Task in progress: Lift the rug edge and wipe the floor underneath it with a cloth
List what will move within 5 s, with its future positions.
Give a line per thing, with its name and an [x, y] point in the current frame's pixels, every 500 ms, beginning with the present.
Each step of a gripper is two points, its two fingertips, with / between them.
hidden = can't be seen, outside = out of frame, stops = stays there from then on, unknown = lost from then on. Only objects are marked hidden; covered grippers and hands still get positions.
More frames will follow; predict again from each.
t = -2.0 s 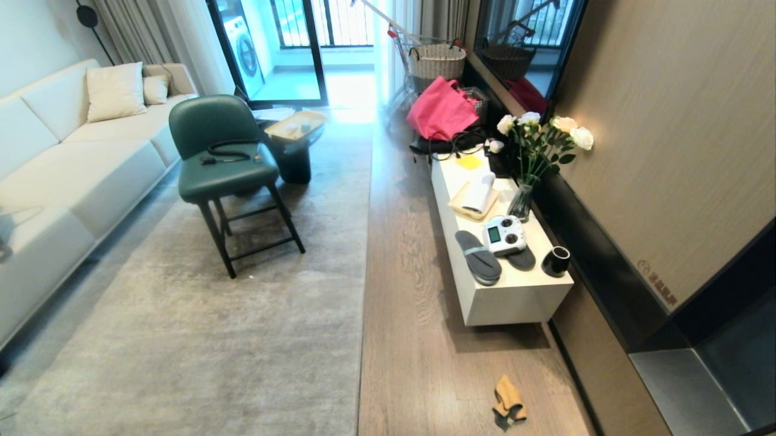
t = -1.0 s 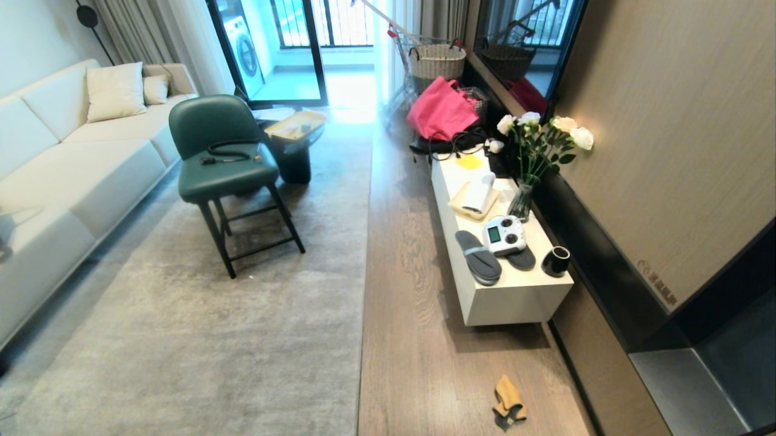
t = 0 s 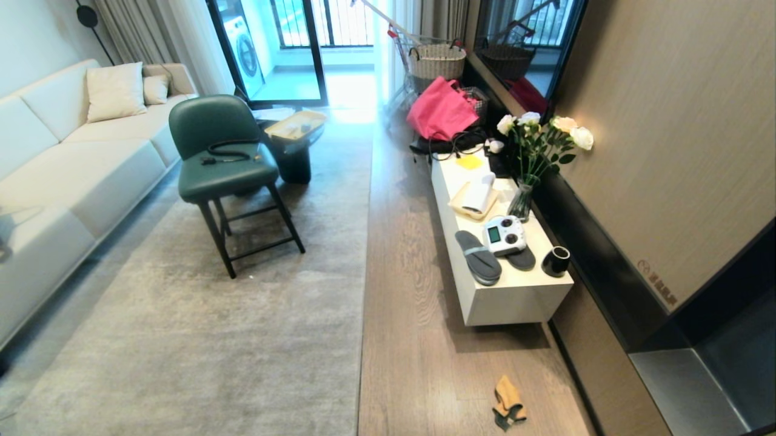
orange and gray cloth: [509, 402] [509, 402] [510, 401] [513, 398] [515, 395] [520, 389] [525, 381] [533, 372] [538, 364] stops

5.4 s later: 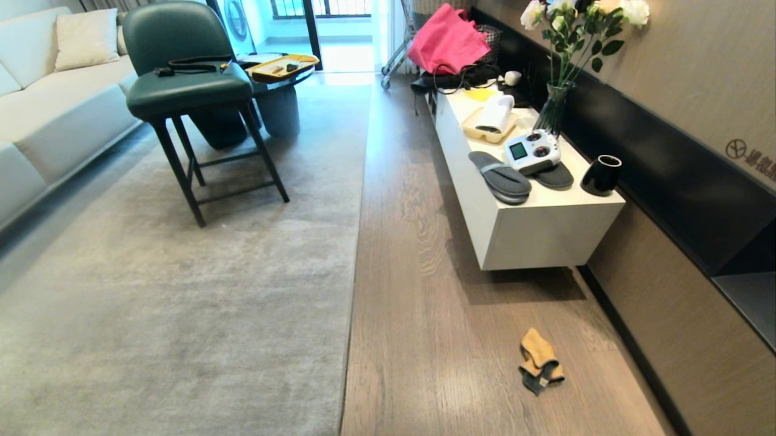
orange and gray cloth: [541, 361] [541, 361] [541, 361] [541, 361] [541, 361] [541, 357] [542, 348] [545, 331] [549, 313] [554, 297] [561, 281]

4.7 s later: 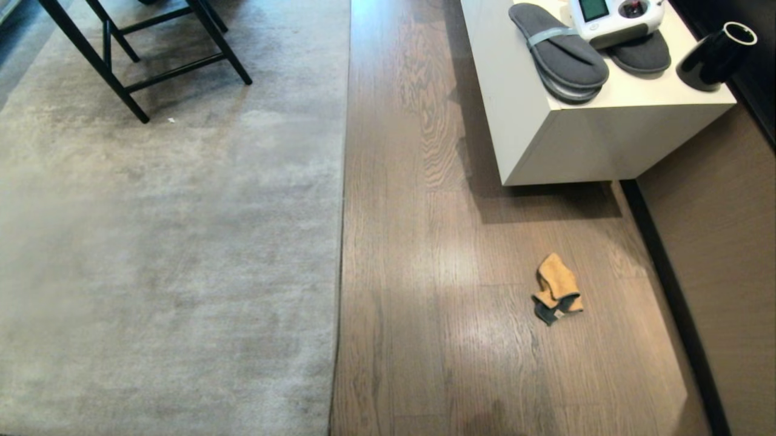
orange and gray cloth: [557, 289] [565, 273] [574, 258] [586, 242] [603, 227] [623, 211] [647, 196] [660, 189] stops

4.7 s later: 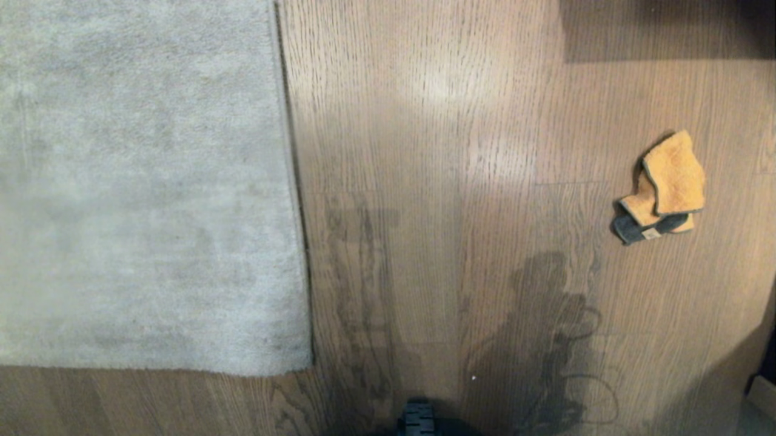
robot's right gripper: outside outside outside outside outside outside outside [752, 323]/[753, 323] [696, 289]/[730, 286] [673, 240]/[729, 243] [669, 223]/[733, 227]

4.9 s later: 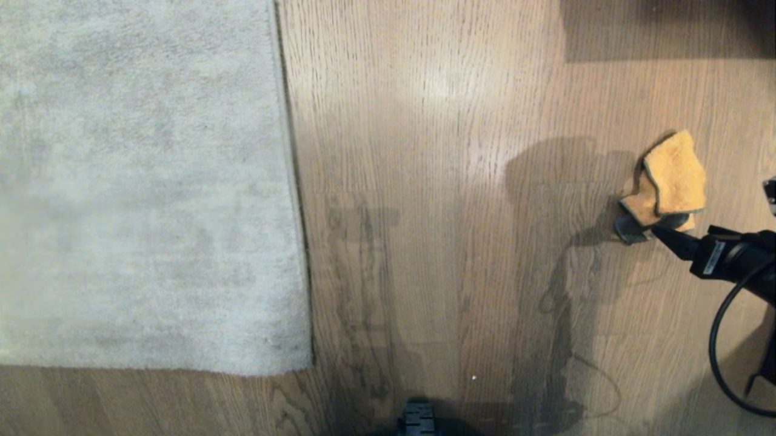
orange and gray cloth: [661, 189] [661, 189] [661, 189] [661, 189] [661, 189] [663, 189] [669, 188] [676, 185] [699, 183] [725, 187] [751, 216]
robot's right gripper: [667, 227]/[729, 231] [673, 208]/[738, 213] [664, 208]/[727, 213] [657, 205]/[718, 210] [653, 200]/[713, 204] [659, 200]/[698, 202] [674, 201]/[683, 202] [681, 194]/[690, 195] [699, 192]/[709, 192] [727, 198]/[738, 198] [769, 218]/outside

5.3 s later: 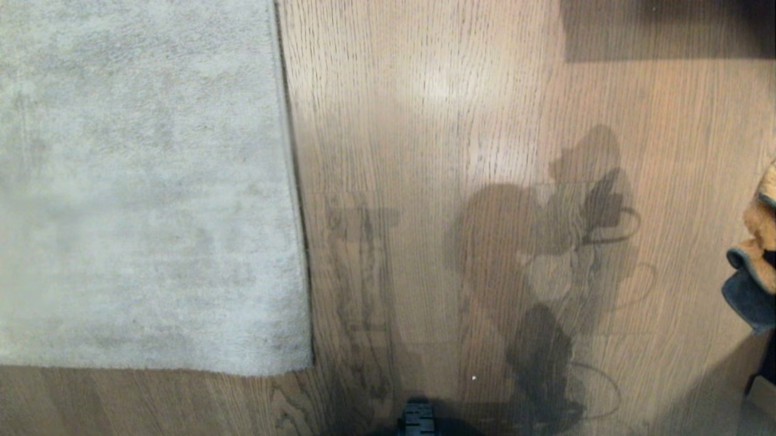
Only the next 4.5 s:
orange and gray cloth: [765, 252] [770, 329] hidden hidden hidden hidden hidden hidden hidden hidden

